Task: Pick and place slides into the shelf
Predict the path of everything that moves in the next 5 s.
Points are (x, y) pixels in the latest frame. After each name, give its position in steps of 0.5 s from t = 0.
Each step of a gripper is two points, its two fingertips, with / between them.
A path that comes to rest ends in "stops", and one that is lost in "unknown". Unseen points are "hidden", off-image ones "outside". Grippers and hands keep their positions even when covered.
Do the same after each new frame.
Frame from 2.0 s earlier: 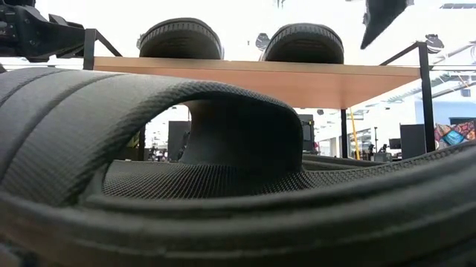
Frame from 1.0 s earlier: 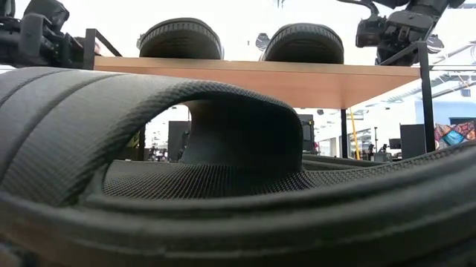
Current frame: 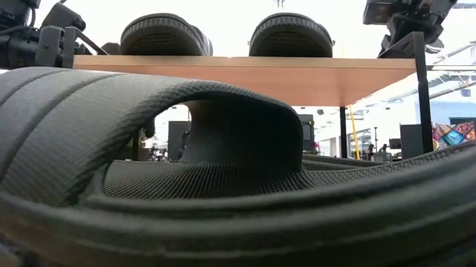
robot's left gripper: (133, 78)/(132, 77) (133, 80)/(133, 79) (132, 83)/(132, 82) (124, 90)/(124, 90) (118, 62)/(118, 62) (77, 17)/(77, 17) outside outside outside outside outside
robot's right gripper: (383, 70)/(383, 70) (383, 66)/(383, 66) (388, 67)/(388, 67) (406, 68)/(406, 68) outside outside outside outside outside outside outside

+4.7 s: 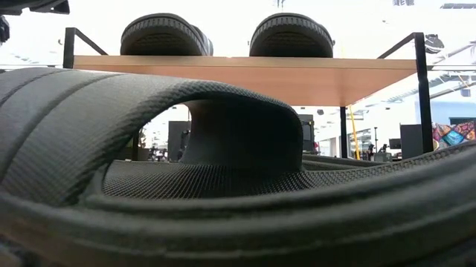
black slide sandal: (219, 175) (219, 175) (219, 175) (219, 175) (219, 175) (219, 175) (219, 175) (219, 175) (210, 177) stops
black slide sandal: hidden hidden hidden hidden hidden hidden hidden (469, 141) (436, 144) (413, 133) (405, 133)
robot's right gripper: outside outside outside outside outside outside outside outside outside outside (445, 80)/(445, 80)

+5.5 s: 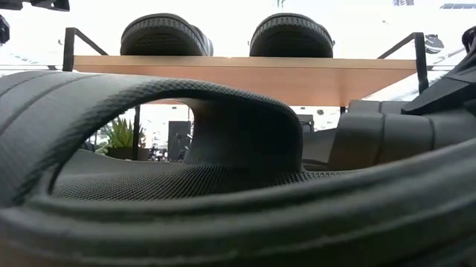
black slide sandal: (394, 145) (390, 150) (390, 150) (390, 150) (390, 150) (385, 150) (381, 150) (379, 150) stops
robot's left gripper: outside outside outside outside outside (191, 18)/(191, 18) (183, 13)/(183, 13) outside outside outside outside
robot's right gripper: (404, 112)/(405, 115) (431, 102)/(441, 143) outside outside outside outside outside outside outside outside outside/(449, 73)

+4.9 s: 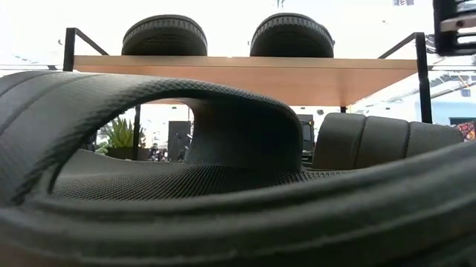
black slide sandal: (379, 150) (366, 150) (356, 150) (356, 148) (372, 131) (393, 112) (384, 133) (369, 146) (355, 155) (344, 158) (345, 159)
robot's right gripper: outside/(473, 58) outside/(413, 101) (404, 140)/(368, 109) (365, 151)/(339, 130) (365, 114)/(365, 114) (394, 76)/(394, 76) (390, 126)/(390, 126) (376, 144)/(376, 144) (347, 148)/(347, 148) (340, 149)/(340, 149) (341, 155)/(346, 144)

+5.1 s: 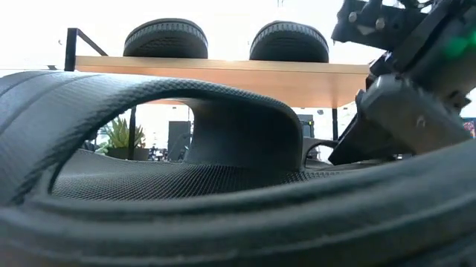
robot's left gripper: outside outside outside outside outside outside outside (93, 23)/(93, 23) (90, 33)/(90, 33) (91, 44)/(91, 44) (88, 64)/(88, 64)
robot's right gripper: (341, 150)/(348, 138) (359, 116)/(358, 107) (378, 141)/(378, 141) (361, 174)/(361, 174) (370, 94)/(370, 94) outside (382, 27)/(382, 27) (391, 52)/(391, 52) (394, 74)/(394, 74) stops

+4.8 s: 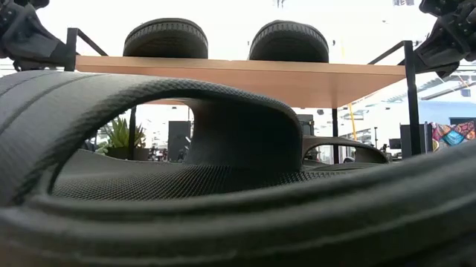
wooden shelf with black metal frame: (243, 97) (240, 95) (239, 95) (241, 94) (241, 93) (245, 93) (255, 90) (258, 89) (260, 91) (273, 91) (269, 89)
black sneaker: (166, 40) (159, 38) (158, 38) (158, 35) (158, 35) (160, 34) (165, 32) (165, 31) (167, 37) (180, 36) (176, 31)
black sneaker: (289, 43) (284, 39) (283, 39) (286, 37) (286, 36) (289, 35) (296, 30) (298, 28) (295, 31) (310, 31) (310, 28)
robot's left gripper: (89, 62)/(89, 62) (82, 54)/(82, 54) (92, 63)/(92, 63) (91, 55)/(91, 55) (93, 57)/(93, 57) (96, 59)/(96, 59) (101, 66)/(101, 66) (99, 65)/(99, 65) (108, 68)/(108, 68) (111, 83)/(111, 83) (89, 67)/(89, 66)
robot's right gripper: (393, 71)/(393, 71) (391, 55)/(391, 55) (390, 51)/(390, 51) (392, 45)/(392, 45) (399, 75)/(399, 75) (391, 55)/(391, 55) (404, 45)/(404, 45) (409, 49)/(409, 49) (402, 64)/(402, 64) (401, 64)/(401, 64) (394, 69)/(394, 69)

